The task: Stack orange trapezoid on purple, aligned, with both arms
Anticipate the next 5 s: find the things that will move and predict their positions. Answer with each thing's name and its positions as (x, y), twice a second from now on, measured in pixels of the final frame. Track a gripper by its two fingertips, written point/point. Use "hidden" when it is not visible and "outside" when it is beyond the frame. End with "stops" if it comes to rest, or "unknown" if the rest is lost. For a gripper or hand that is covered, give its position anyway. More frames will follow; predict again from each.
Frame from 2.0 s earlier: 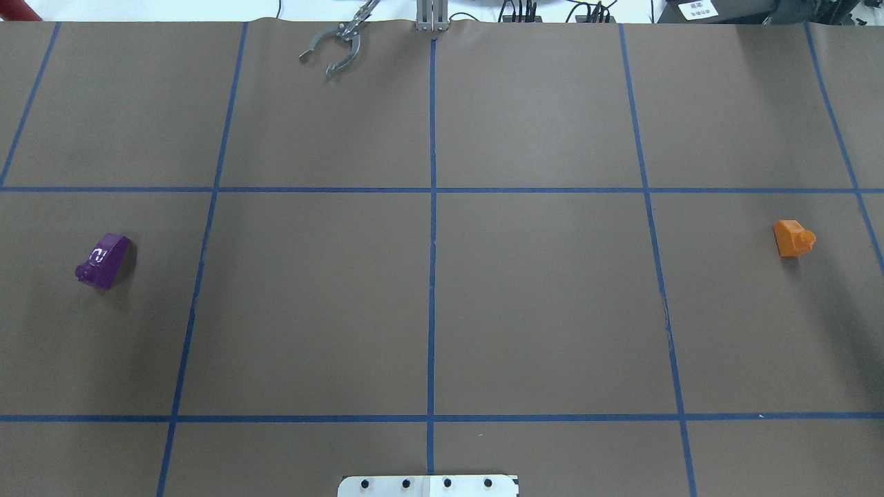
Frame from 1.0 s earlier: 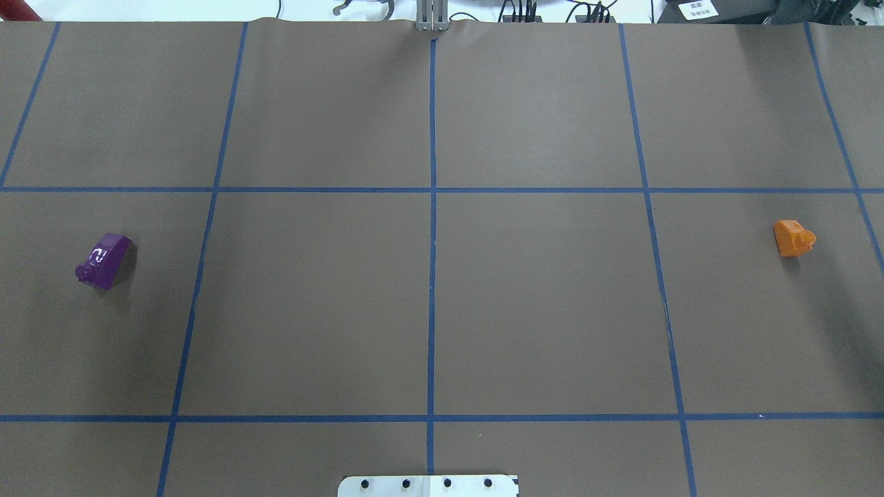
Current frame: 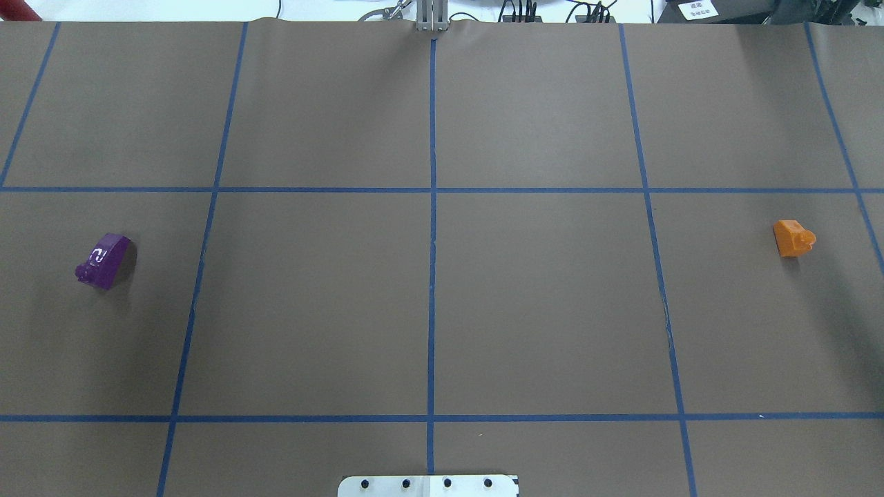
purple trapezoid block: (104, 261) (104, 261) (104, 261) (104, 261) (104, 261) (104, 261) (105, 261) (115, 256) (185, 239) (310, 237) (401, 247)
robot's left gripper: outside outside (3, 201)/(54, 207) (48, 246)/(96, 257) (64, 263)/(110, 274) (72, 264)/(115, 275) (88, 266)/(115, 273) (111, 258)/(128, 262) (193, 231)/(212, 234) (318, 251)/(338, 251) (398, 254)/(417, 254)

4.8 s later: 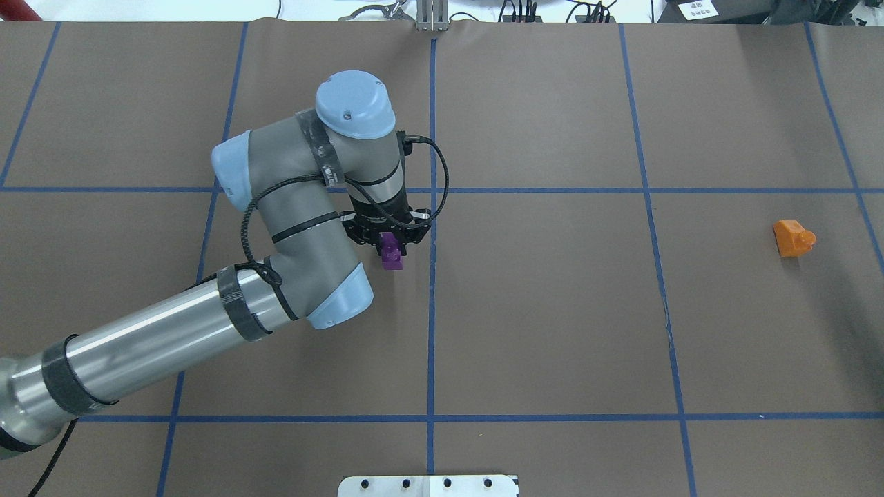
purple trapezoid block: (391, 244) (414, 250) (430, 256) stops
robot's left gripper: (378, 250)/(398, 250) (412, 258)/(431, 258) (422, 262)/(440, 262) (420, 263)/(441, 263) (411, 239)/(462, 238) (404, 212)/(458, 208) (400, 212)/(454, 207) (399, 213)/(453, 209) stops
robot's right gripper: outside outside outside outside (856, 218)/outside (802, 234)/(851, 230) (782, 238)/(829, 234) (771, 239)/(818, 235) (770, 241)/(813, 237) (770, 243)/(809, 240) (774, 242)/(791, 240)

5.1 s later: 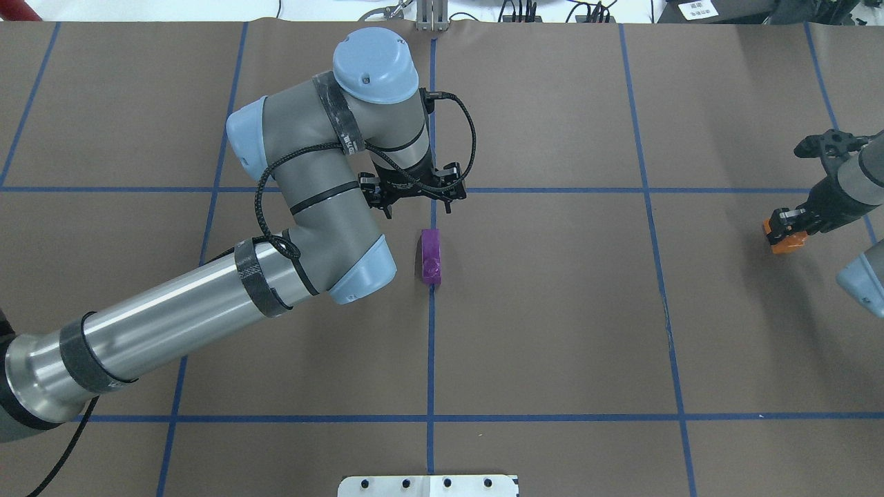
orange trapezoid block: (785, 235) (753, 206) (584, 214) (463, 232) (439, 246) (433, 251) (431, 252) (432, 256) stops
robot's left gripper: (392, 213)/(445, 209) (348, 205)/(402, 199) (264, 207)/(318, 202) (229, 213)/(283, 209) stops
robot's right gripper: (772, 240)/(789, 238) (728, 206)/(745, 204) (576, 212)/(594, 211) (454, 237)/(473, 236) (425, 253)/(445, 251) (421, 257)/(441, 256) (421, 257)/(440, 255) (422, 262)/(442, 260) (424, 266)/(443, 265) stops

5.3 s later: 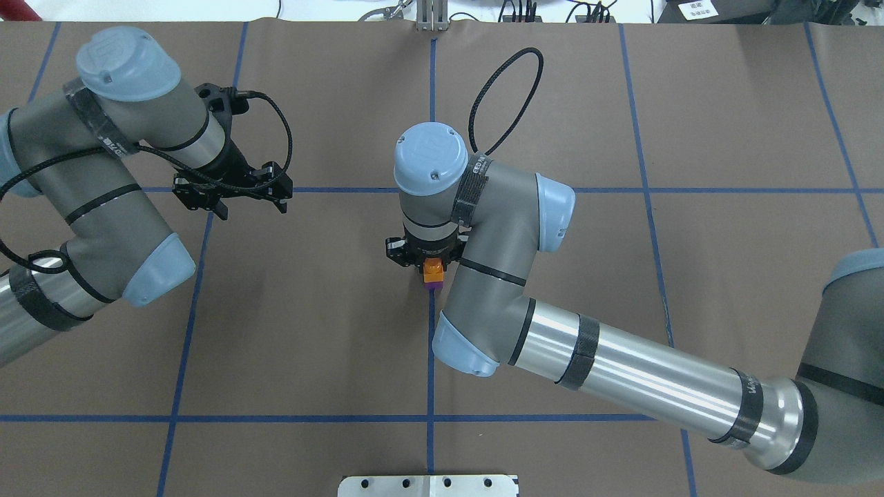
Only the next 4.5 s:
robot's left gripper: (229, 214)/(283, 208) (230, 213)/(284, 207) (203, 197)/(258, 194) (100, 184)/(155, 192) outside/(41, 179) outside outside outside outside outside
robot's right gripper: (420, 270)/(447, 267) (406, 257)/(458, 252) (478, 228)/(532, 228) (639, 210)/(693, 207) (823, 209)/(880, 203) outside outside outside outside outside

